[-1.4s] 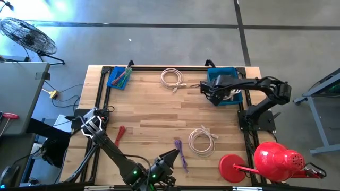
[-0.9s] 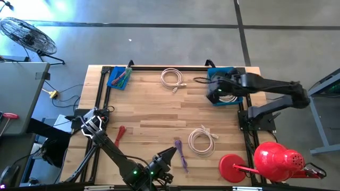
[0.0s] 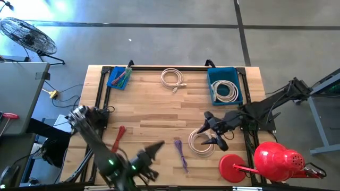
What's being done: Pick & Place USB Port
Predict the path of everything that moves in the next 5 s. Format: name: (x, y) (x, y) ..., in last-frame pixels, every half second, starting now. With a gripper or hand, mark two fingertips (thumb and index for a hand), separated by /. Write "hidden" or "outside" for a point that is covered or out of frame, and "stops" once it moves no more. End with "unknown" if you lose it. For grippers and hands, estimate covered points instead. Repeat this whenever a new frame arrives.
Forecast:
robot's left gripper: (164, 139)/(163, 140) (141, 107)/(145, 118) (130, 125)/(131, 135) (127, 130)/(127, 139) (129, 129)/(129, 138) (129, 129)/(129, 138) (130, 130)/(130, 139) (133, 129)/(133, 138) (134, 130)/(134, 138) stops
robot's right gripper: (201, 144)/(197, 134) (198, 145)/(195, 135) (191, 154)/(188, 144) (188, 161)/(182, 153) (185, 176)/(180, 166) (187, 171)/(183, 161) (182, 158)/(185, 149) (180, 158)/(184, 151) (178, 156)/(182, 149) (179, 155)/(183, 148) (180, 151)/(183, 145)

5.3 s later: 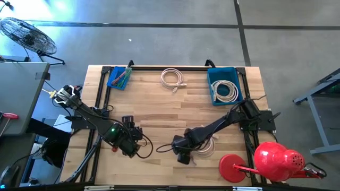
purple bundled cable: (186, 149) (188, 143) (187, 144) (184, 151) (181, 155) (179, 158) (177, 159) (176, 158) (172, 159) (169, 158) (169, 157)
white coiled cable: (203, 142) (209, 132) (213, 126) stops
robot's left gripper: (136, 129)/(136, 138) (137, 128)/(137, 137) (153, 131)/(153, 140) (160, 143)/(161, 152) (165, 153)/(165, 162) (173, 154)/(172, 164) (174, 156)/(173, 166) (174, 156)/(173, 166) (174, 151)/(174, 161) (174, 154)/(174, 155) (173, 151)/(173, 152)
robot's right gripper: (183, 147)/(184, 144) (183, 142)/(183, 142) (188, 135)/(188, 135) (187, 154)/(187, 153) (186, 159)/(186, 159) (182, 161)/(182, 161) (178, 157)/(178, 157) (175, 155)/(175, 155) (173, 157)/(173, 157) (172, 156)/(172, 155) (172, 160)/(172, 156)

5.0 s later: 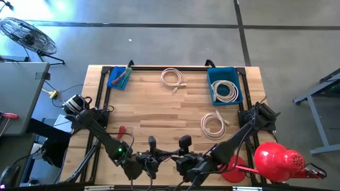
purple bundled cable: (169, 157) (168, 154) (167, 151) (165, 137) (155, 123) (138, 109) hidden hidden (121, 80) stops
robot's left gripper: (173, 151)/(173, 152) (171, 151)/(171, 151) (171, 149)/(171, 150) (165, 136)/(165, 137) (154, 121)/(155, 122) (138, 104)/(138, 104) (123, 84)/(124, 84) (118, 74)/(119, 74) (118, 75)/(119, 76) (119, 76)/(120, 78) (116, 74)/(119, 78)
robot's right gripper: (172, 160)/(172, 156) (170, 160)/(170, 157) (173, 161)/(172, 157) (179, 166)/(178, 163) (174, 157)/(173, 154) (170, 151)/(169, 148) (172, 148)/(171, 145) (175, 140)/(174, 137) (175, 135)/(174, 132) stops

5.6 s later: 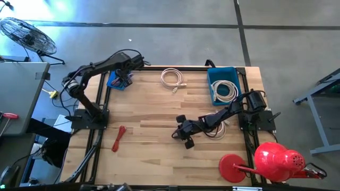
human hand: outside outside outside outside outside (152, 182)/(148, 177) (151, 185)/(148, 181) (151, 189)/(149, 185) outside outside outside
robot's left gripper: (115, 71)/(119, 76) (153, 71)/(151, 77) (156, 74)/(152, 79) (162, 73)/(158, 78) (167, 75)/(163, 79) (166, 80)/(162, 84) (165, 82)/(164, 83) (163, 82)/(163, 82) (166, 78)/(166, 78) (168, 86)/(168, 86) (169, 87)/(169, 87)
robot's right gripper: (175, 134)/(174, 131) (176, 115)/(177, 112) (178, 106)/(178, 103) (177, 108)/(177, 105) (178, 109)/(178, 106) (178, 108)/(179, 104) (178, 107)/(179, 104) (182, 101)/(183, 98) (186, 99)/(187, 96) (182, 92)/(183, 89) (183, 91)/(183, 88)

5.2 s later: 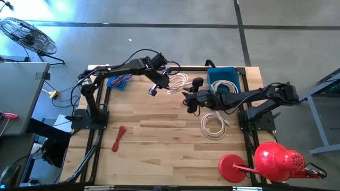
white coiled cable: (177, 83) (179, 84) (179, 85) (179, 86) (189, 78) (209, 68) (221, 73) (222, 78) (221, 80) stops
robot's left gripper: (169, 88)/(169, 89) (170, 89)/(170, 89) (172, 92)/(171, 92) (172, 91)/(171, 92) (171, 80)/(170, 85) (168, 81)/(166, 86) (166, 83)/(164, 87) (165, 83)/(164, 88) (165, 84)/(163, 89) (165, 85)/(163, 89) (151, 85)/(150, 89)
robot's right gripper: (182, 92)/(183, 89) (183, 91)/(183, 88) (182, 89)/(182, 86) (183, 87)/(183, 86) (192, 79)/(192, 78) (212, 67)/(212, 66) (227, 71)/(228, 71) (229, 71)/(229, 71) (221, 78)/(223, 77) (217, 80)/(221, 76) (211, 80)/(216, 75)

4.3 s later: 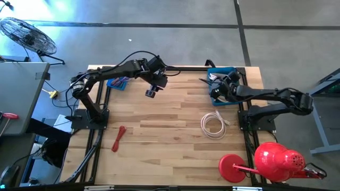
robot's left gripper: (165, 85)/(163, 89) (159, 83)/(158, 88) (140, 97)/(139, 101) (134, 119)/(133, 124) (132, 137)/(132, 143) (112, 144)/(114, 147) (117, 135)/(117, 135) (110, 129)/(110, 129) (110, 133)/(111, 133) (112, 136)/(112, 136) (115, 137)/(115, 137)
robot's right gripper: (217, 80)/(220, 77) (215, 80)/(220, 75) (204, 82)/(209, 76) (198, 91)/(202, 84) (188, 108)/(188, 100) (188, 116)/(188, 108) (191, 127)/(189, 119) (192, 130)/(191, 122) stops

